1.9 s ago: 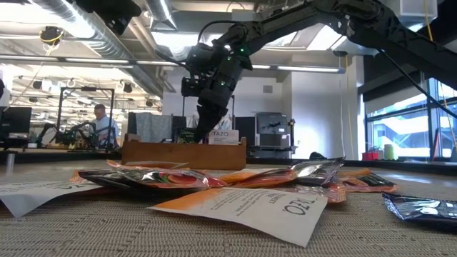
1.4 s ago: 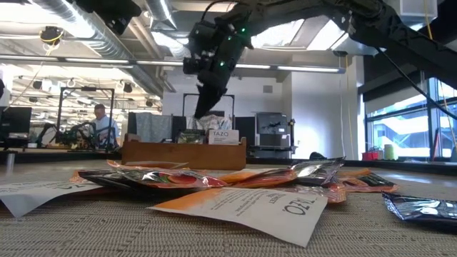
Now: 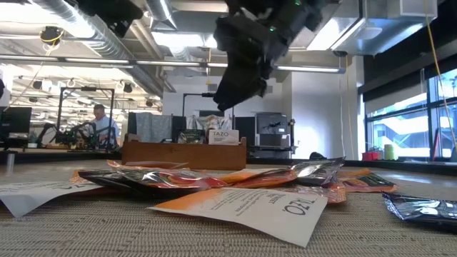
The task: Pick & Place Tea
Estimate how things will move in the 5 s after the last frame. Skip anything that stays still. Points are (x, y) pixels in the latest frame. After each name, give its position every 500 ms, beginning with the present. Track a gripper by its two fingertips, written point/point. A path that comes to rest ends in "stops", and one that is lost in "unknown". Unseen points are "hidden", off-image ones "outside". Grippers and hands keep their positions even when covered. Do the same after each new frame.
white and orange Tazo tea packet: (156, 166) (156, 166) (156, 166) (156, 166) (154, 166) (151, 167) (149, 168) (149, 168) (149, 168) (149, 161) (172, 124)
dark purple foil tea packet: hidden hidden hidden hidden hidden hidden (101, 176) (101, 176) (102, 176) (105, 170) (107, 163)
orange foil tea packet: (149, 171) (149, 171) (149, 171) (149, 171) (154, 169) (163, 167) (171, 165) (171, 165) (171, 165) (171, 167) (171, 173)
orange foil tea packet: (104, 180) (104, 180) (104, 180) (104, 180) (106, 180) (110, 181) (114, 182) stops
robot's left gripper: (141, 15)/(140, 14) (146, 65)/(146, 64) (164, 112)/(163, 111) (143, 114)/(129, 108) (122, 146)/(105, 146) (114, 177)/(110, 178) (117, 181)/(117, 182) (119, 181)/(119, 181) (120, 181)/(120, 181) (113, 156)/(112, 156) (123, 46)/(122, 46)
robot's right gripper: (214, 101)/(218, 109) (200, 101)/(206, 111) (196, 96)/(202, 106) (193, 90)/(203, 107) (190, 108)/(204, 126) (178, 129)/(194, 149) (177, 157)/(194, 175) (172, 155)/(187, 176) (178, 164)/(181, 168) (179, 163)/(180, 163) (198, 98)/(198, 98)

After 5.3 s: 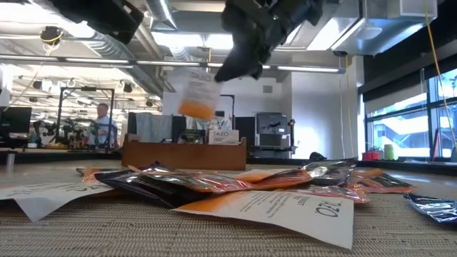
white and orange Tazo tea packet: (199, 94) (223, 113) (220, 132) (224, 139) (224, 144) (224, 148) stops
robot's left gripper: (135, 28)/(134, 27) (138, 28)/(137, 27) (138, 28)/(137, 27) (138, 28)/(137, 27) (138, 28)/(137, 27) (137, 28)/(137, 27) (116, 84)/(116, 84) (79, 160)/(79, 161) (82, 170)/(82, 170) stops
robot's right gripper: (216, 80)/(216, 80) (234, 101)/(234, 101) (231, 123)/(232, 122) (234, 129)/(234, 129) (232, 128)/(232, 127) (229, 120)/(231, 118) (196, 96)/(200, 102) (176, 106)/(181, 113) (168, 126)/(175, 132) (168, 129)/(175, 136) (163, 125)/(177, 138)

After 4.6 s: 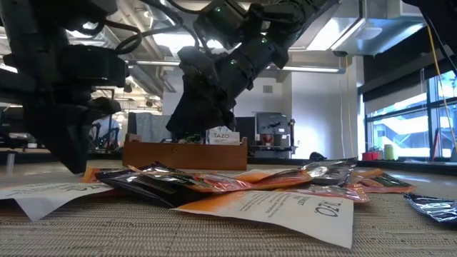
dark purple foil tea packet: (106, 171) (106, 171) (108, 171) (114, 168) (121, 161) (127, 161) (126, 163) (130, 151) (157, 118) (187, 103) (191, 115)
orange foil tea packet: (170, 174) (170, 174) (168, 174) (171, 164) (182, 158) (187, 174) stops
robot's left gripper: (81, 173)/(81, 173) (85, 173)/(85, 174) (92, 170)/(91, 170) (90, 180)/(89, 180) (95, 179)/(95, 179) (94, 180)/(94, 180) (95, 180)/(95, 180) (92, 173)/(91, 173) (112, 68)/(111, 67) (105, 36)/(104, 35) (103, 38)/(102, 37)
robot's right gripper: (167, 128)/(175, 136) (163, 124)/(177, 138) (153, 157)/(171, 172) (143, 157)/(162, 176) (143, 157)/(157, 172) (140, 141)/(147, 151) (141, 151)/(147, 159) (144, 154)/(145, 155) (185, 109)/(185, 109) (199, 100)/(199, 100) (205, 122)/(205, 122)

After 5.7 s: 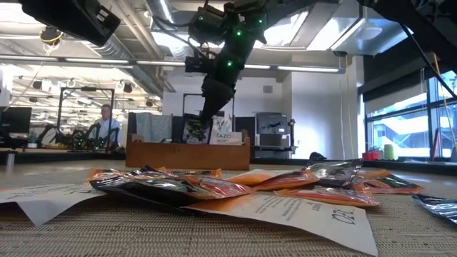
dark purple foil tea packet: (197, 132) (195, 142) (194, 146) stops
robot's left gripper: (102, 42)/(101, 41) (102, 42)/(101, 41) (104, 38)/(103, 38) (110, 44)/(109, 43) (148, 75)/(147, 75) (160, 110)/(159, 108) (166, 137)/(167, 127) (179, 130)/(182, 119) (176, 144)/(179, 133) (174, 171)/(178, 162) (177, 174)/(179, 168)
robot's right gripper: (202, 122)/(202, 122) (201, 122)/(202, 121) (195, 122)/(195, 122) (212, 147)/(212, 147) (201, 114)/(201, 115) (190, 92)/(189, 94) (193, 146)/(192, 145) (203, 187)/(201, 186) (205, 199)/(203, 198) (206, 202)/(204, 201) (207, 203)/(205, 202)

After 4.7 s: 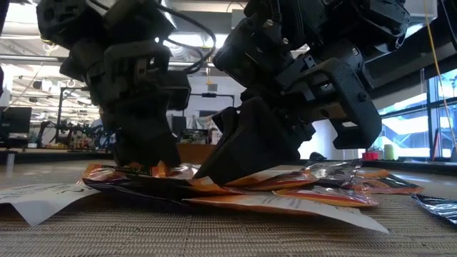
orange foil tea packet: (187, 173) (187, 173) (191, 150) (178, 91) (165, 106) (162, 116) (161, 140) (161, 148) stops
orange foil tea packet: (120, 177) (120, 177) (119, 170) (100, 186) stops
robot's left gripper: (174, 177)/(177, 167) (178, 172)/(178, 170) (188, 134)/(188, 134) (172, 79)/(172, 78) (159, 95)/(159, 95) (158, 105)/(158, 105) (158, 130)/(158, 130) (158, 137)/(158, 137) (159, 136)/(160, 136) (159, 117)/(160, 115) (156, 72)/(152, 63)
robot's right gripper: (207, 202)/(204, 201) (207, 203)/(205, 202) (204, 199)/(202, 198) (204, 175)/(202, 175) (198, 171)/(196, 171) (197, 172)/(196, 172) (200, 175)/(199, 175) (203, 179)/(202, 179) (203, 179)/(202, 179) (203, 179)/(202, 179) (190, 163)/(189, 163)

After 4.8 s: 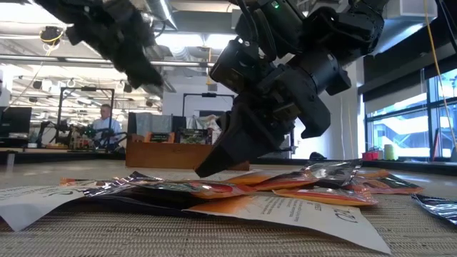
orange foil tea packet: (100, 186) (100, 186) (100, 186) (100, 186) (100, 185) (99, 184) (96, 181) (93, 178) (92, 178) (91, 178) (91, 173)
robot's left gripper: (162, 82)/(160, 77) (139, 93)/(135, 83) (115, 131)/(115, 122) (110, 144)/(111, 134) (110, 150)/(111, 140) (111, 143)/(114, 131) (107, 143)/(109, 131) (108, 143)/(109, 131) (99, 153)/(103, 143) (95, 170)/(99, 160) (98, 158)/(100, 145)
robot's right gripper: (198, 174)/(197, 173) (183, 149)/(181, 149) (155, 102)/(153, 103) (127, 131)/(126, 130) (122, 203)/(122, 201) (133, 213)/(132, 210) (86, 167)/(87, 166) (111, 211)/(112, 208) (116, 225)/(117, 222) stops

